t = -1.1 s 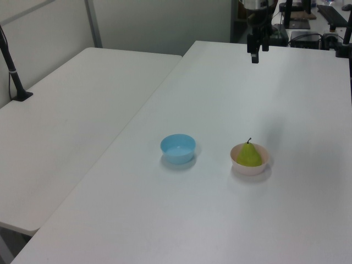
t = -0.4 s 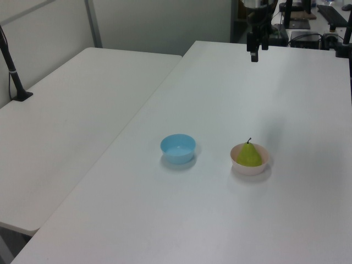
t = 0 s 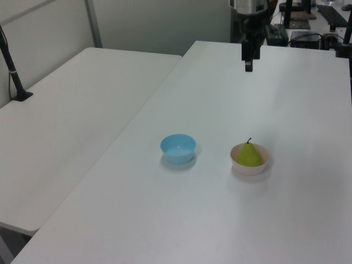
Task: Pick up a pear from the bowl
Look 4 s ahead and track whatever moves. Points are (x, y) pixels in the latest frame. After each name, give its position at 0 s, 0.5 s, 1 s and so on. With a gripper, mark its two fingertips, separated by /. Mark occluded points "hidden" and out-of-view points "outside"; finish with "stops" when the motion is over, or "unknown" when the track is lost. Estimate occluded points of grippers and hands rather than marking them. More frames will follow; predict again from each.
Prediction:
green pear: (249, 155) (249, 155) (249, 155) (249, 156) (248, 142) (244, 118) (244, 96) (244, 112) (242, 120)
gripper: (256, 60)/(249, 71) (251, 95)/(250, 109) (252, 133)/(254, 150) (250, 150)/(252, 168) (250, 155)/(252, 169) (243, 124)/(244, 138) (246, 95)/(244, 106) (246, 111)/(244, 121) (243, 116)/(241, 129)

